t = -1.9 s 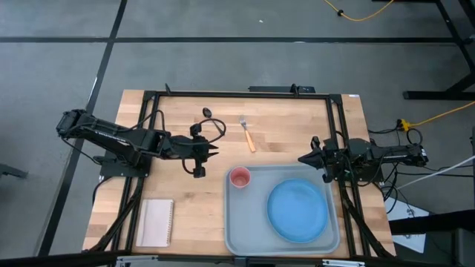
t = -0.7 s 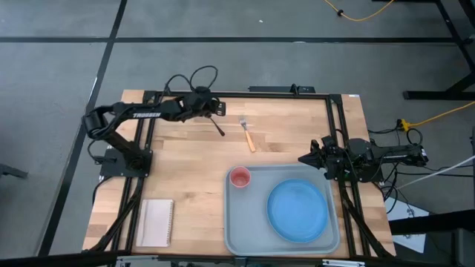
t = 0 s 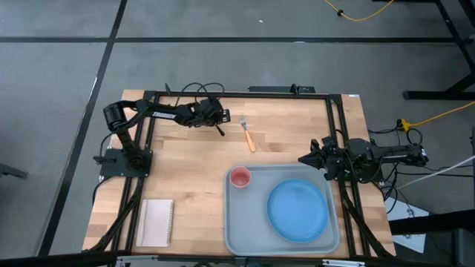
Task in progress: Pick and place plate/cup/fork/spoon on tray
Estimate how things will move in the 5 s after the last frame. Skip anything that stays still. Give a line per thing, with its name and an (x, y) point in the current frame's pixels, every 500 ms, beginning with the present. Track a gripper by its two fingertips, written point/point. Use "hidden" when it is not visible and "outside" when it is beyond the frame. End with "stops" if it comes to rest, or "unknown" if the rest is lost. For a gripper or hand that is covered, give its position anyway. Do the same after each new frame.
dark metal spoon: (214, 122) (212, 122) (212, 125) hidden hidden (197, 126) stops
robot's left gripper: (220, 119)/(223, 118) (218, 124)/(221, 124) (216, 137)/(218, 137) (200, 141)/(203, 141) (202, 129)/(204, 131) (194, 126)/(196, 129) (193, 124)/(194, 127) (196, 126)/(196, 129) (196, 126)/(197, 128) (196, 129)/(196, 131) (197, 131)/(197, 131)

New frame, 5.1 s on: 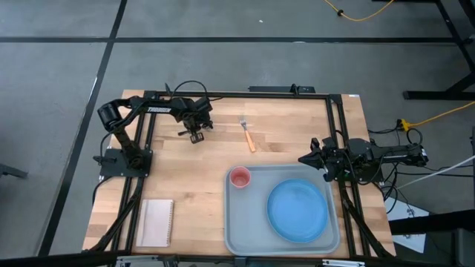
dark metal spoon: (196, 128) (208, 139) (220, 151) (232, 162) (253, 198) (249, 219) (240, 221) (235, 219) (240, 215) stops
robot's left gripper: (197, 131)/(197, 131) (203, 126)/(203, 126) (213, 141)/(213, 141) (233, 163)/(233, 163) (258, 201)/(258, 201) (251, 222)/(251, 222) (242, 221)/(242, 221) (236, 220)/(237, 220) (238, 215)/(240, 215) (249, 221)/(250, 221) (254, 156)/(254, 156)
robot's right gripper: (299, 160)/(299, 160) (299, 160)/(299, 160) (299, 160)/(299, 160) (301, 166)/(301, 166) (302, 170)/(302, 170) stops

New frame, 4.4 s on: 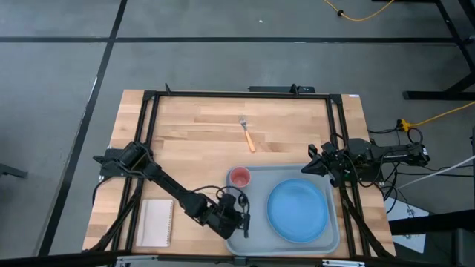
fork with wooden handle: (248, 135) (248, 135) (248, 135) (248, 135) (248, 135) (246, 136) (237, 137) (220, 139) stops
robot's left gripper: (245, 220)/(246, 220) (255, 171)/(255, 171) (251, 126)/(251, 126) (255, 130)/(255, 130) (251, 132)/(251, 132) (246, 135)/(246, 135) (240, 139)/(240, 139) (221, 130)/(221, 130) (214, 131)/(214, 131) (208, 134)/(211, 138) (206, 131)/(210, 134)

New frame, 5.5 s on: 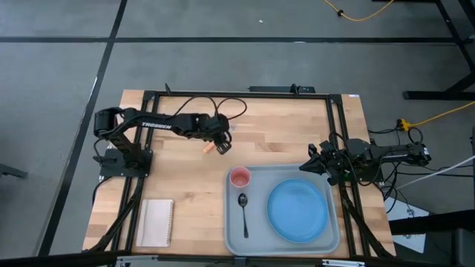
fork with wooden handle: (220, 139) (220, 139) (220, 139) (220, 139) (220, 138) (219, 137) (220, 134) (231, 129) (248, 151) (258, 184) (256, 199)
robot's left gripper: (223, 133)/(226, 137) (224, 132)/(227, 136) (219, 139)/(222, 143) (220, 138)/(223, 141) (215, 136)/(218, 140) (211, 141)/(214, 145) (212, 144)/(214, 146) (226, 133)/(228, 134) (242, 160)/(244, 161) (258, 204)/(260, 205) (256, 217)/(258, 218)
robot's right gripper: (300, 169)/(300, 169) (300, 169)/(300, 169) (299, 167)/(299, 167) (299, 167)/(299, 167) (299, 167)/(299, 167) (299, 167)/(299, 167) (299, 167)/(299, 167) (299, 167)/(299, 167) (304, 176)/(304, 176) (312, 186)/(312, 186) (313, 187)/(313, 187)

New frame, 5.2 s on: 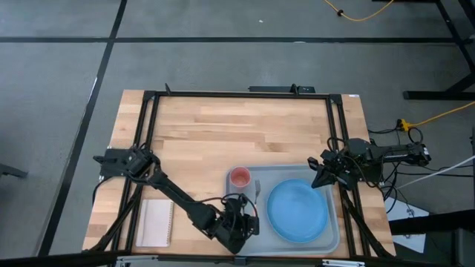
robot's left gripper: (254, 218)/(256, 219) (253, 218)/(255, 218) (255, 220)/(258, 220) (255, 220)/(259, 220) (254, 224)/(258, 224) (253, 224)/(257, 224) (257, 223)/(261, 224) (265, 218)/(267, 224) (228, 186)/(228, 193) (203, 166)/(202, 172) (195, 155)/(194, 161)
robot's right gripper: (313, 187)/(313, 187) (313, 188)/(313, 187) (313, 188)/(313, 188) (315, 189)/(315, 189) (315, 189)/(315, 189) (315, 190)/(315, 190) (315, 190)/(315, 190) (315, 189)/(315, 189) (308, 180)/(308, 180) (309, 179)/(309, 179) (310, 175)/(310, 175)

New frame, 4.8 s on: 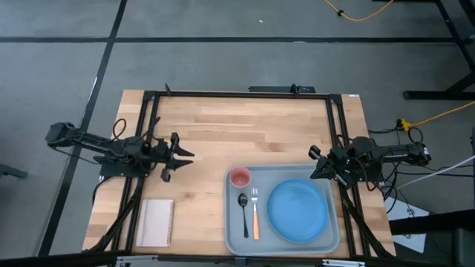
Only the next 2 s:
robot's left gripper: (195, 156)/(194, 162) (193, 156)/(192, 161) (190, 147)/(189, 153) stops

